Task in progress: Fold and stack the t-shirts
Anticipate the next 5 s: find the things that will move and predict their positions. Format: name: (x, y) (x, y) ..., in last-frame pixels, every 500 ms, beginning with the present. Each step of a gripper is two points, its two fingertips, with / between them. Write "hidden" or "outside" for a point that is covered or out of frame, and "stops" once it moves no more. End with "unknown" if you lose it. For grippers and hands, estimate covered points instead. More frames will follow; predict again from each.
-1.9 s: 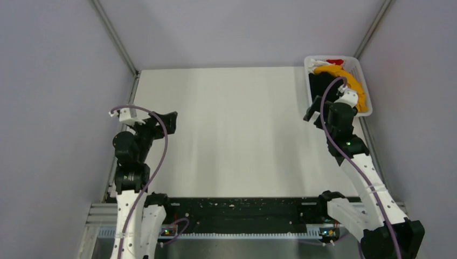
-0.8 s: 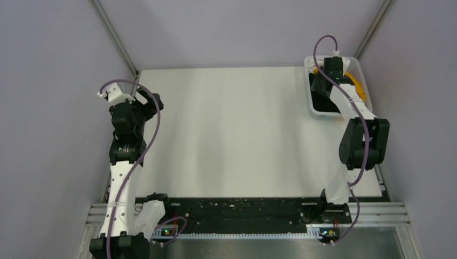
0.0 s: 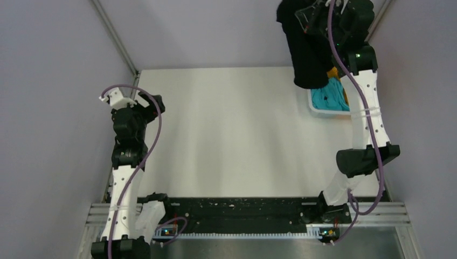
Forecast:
black t-shirt: (308, 41) (249, 103) (233, 119) (233, 119) (233, 119) (236, 114) (230, 103) (230, 94) (227, 100) (220, 124) (219, 127)
robot's left gripper: (141, 107)/(159, 96) (140, 113)/(157, 100) (153, 128)/(168, 115) (174, 143)/(184, 133) (189, 135)/(189, 135) (183, 126)/(183, 126) (156, 84)/(156, 84) (132, 68)/(132, 68) (120, 54)/(120, 54) (162, 80)/(177, 70) (155, 103)/(171, 92)
robot's right gripper: (297, 13)/(298, 13) (256, 43)/(257, 43) (284, 101)/(304, 105) (248, 141)/(266, 134) (244, 158)/(260, 149) (259, 146)/(259, 146) (291, 82)/(292, 82) (316, 50)/(316, 50) (313, 56)/(313, 56) (260, 110)/(277, 109) (265, 114)/(286, 113)

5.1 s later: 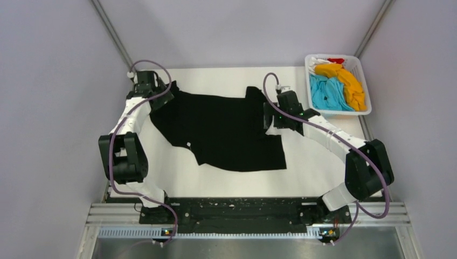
black t-shirt: (219, 127) (219, 127) (220, 127) (215, 118) (206, 97) (210, 71) (216, 42) (214, 54) (230, 110) (230, 116) (222, 129)
robot's left gripper: (152, 110)/(168, 99) (158, 129)/(169, 119) (164, 122)/(164, 122) (163, 97)/(163, 97) (142, 50)/(142, 50) outside outside (141, 25)/(141, 25) (165, 123)/(165, 123) (156, 118)/(156, 118) (141, 137)/(141, 137)
robot's right gripper: (266, 123)/(286, 122) (266, 151)/(286, 149) (268, 157)/(283, 155) (278, 127)/(279, 127) (298, 69)/(299, 69) (313, 30)/(314, 30) outside (308, 32)/(309, 31) (286, 133)/(286, 133) (289, 140)/(289, 140) (287, 166)/(287, 166)

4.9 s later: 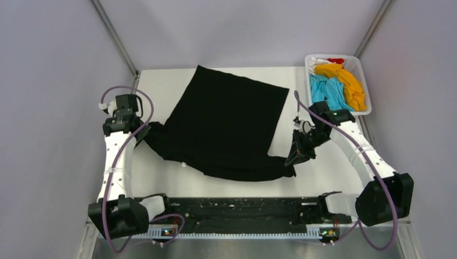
black t-shirt: (223, 127) (220, 139) (220, 140) (221, 138) (228, 123) (232, 118) stops
robot's left gripper: (141, 136)/(141, 136) (141, 150)/(157, 135) (174, 148)/(188, 134) (181, 130)/(194, 117) (220, 90)/(231, 79) (223, 82)/(233, 72) (187, 109)/(203, 100) (185, 179)/(200, 170) (190, 182)/(199, 177) (192, 181)/(198, 178) (197, 178)/(197, 178)
robot's right gripper: (287, 165)/(287, 165) (281, 156)/(300, 160) (252, 107)/(269, 107) (252, 111)/(269, 109) (246, 142)/(262, 139) (253, 132)/(272, 129) (275, 127)/(295, 130) stops

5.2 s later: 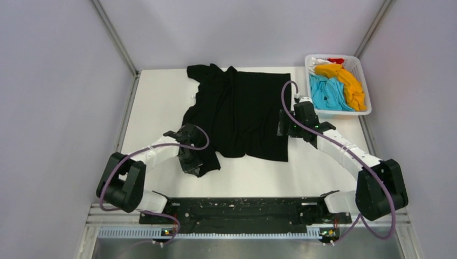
black t-shirt: (233, 117) (233, 117) (233, 117) (233, 117) (228, 110) (218, 94) (211, 103) (191, 131) (226, 140) (232, 139) (233, 137)
robot's left gripper: (197, 173)/(197, 173) (190, 156)/(190, 156) (187, 155)/(187, 155) (183, 156)/(183, 156) (175, 135)/(175, 135) (149, 76)/(149, 76) (73, 38)/(73, 38) (10, 33)/(10, 33) (162, 37)/(162, 37) (179, 74)/(179, 74) (181, 67)/(181, 67)
robot's right gripper: (279, 130)/(300, 131) (276, 153)/(295, 155) (281, 158)/(294, 160) (281, 158)/(284, 158) (283, 137)/(283, 137) (298, 74)/(299, 75) (342, 40)/(342, 40) (352, 55)/(353, 55) (320, 83)/(320, 83) (301, 101)/(302, 101) (299, 89)/(300, 90)

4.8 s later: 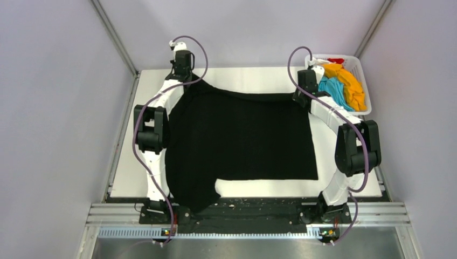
robot's left gripper: (182, 71)/(182, 71) (189, 59)/(191, 59) (178, 62)/(196, 56) (192, 74)/(207, 66) (200, 87)/(213, 78) (207, 79)/(216, 69) (207, 75)/(216, 65) (196, 79)/(208, 69) (199, 86)/(210, 75) (205, 82)/(215, 71) (219, 70)/(226, 59)
robot's right gripper: (300, 96)/(301, 96) (297, 84)/(297, 84) (282, 74)/(301, 79) (270, 107)/(289, 108) (270, 113)/(288, 114) stops

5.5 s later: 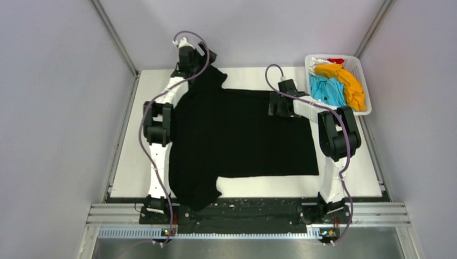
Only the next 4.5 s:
black t-shirt: (233, 134) (233, 134) (233, 133) (233, 130) (234, 129) (234, 128) (235, 128) (233, 127) (231, 125) (230, 124)
robot's left gripper: (203, 63)/(216, 54) (183, 102)/(198, 93) (180, 118)/(194, 108) (173, 120)/(187, 110) (173, 114)/(187, 103) (182, 99)/(195, 89) (184, 89)/(196, 79) (184, 80)/(193, 68) (180, 76)/(191, 64) (182, 143)/(200, 135)
robot's right gripper: (273, 114)/(291, 115) (269, 99)/(287, 101) (267, 95)/(285, 97) (263, 71)/(279, 75) (265, 69)/(282, 71) (270, 98)/(288, 101) (268, 106)/(286, 109) (265, 106)/(282, 110) (268, 105)/(287, 109) (271, 114)/(290, 118)

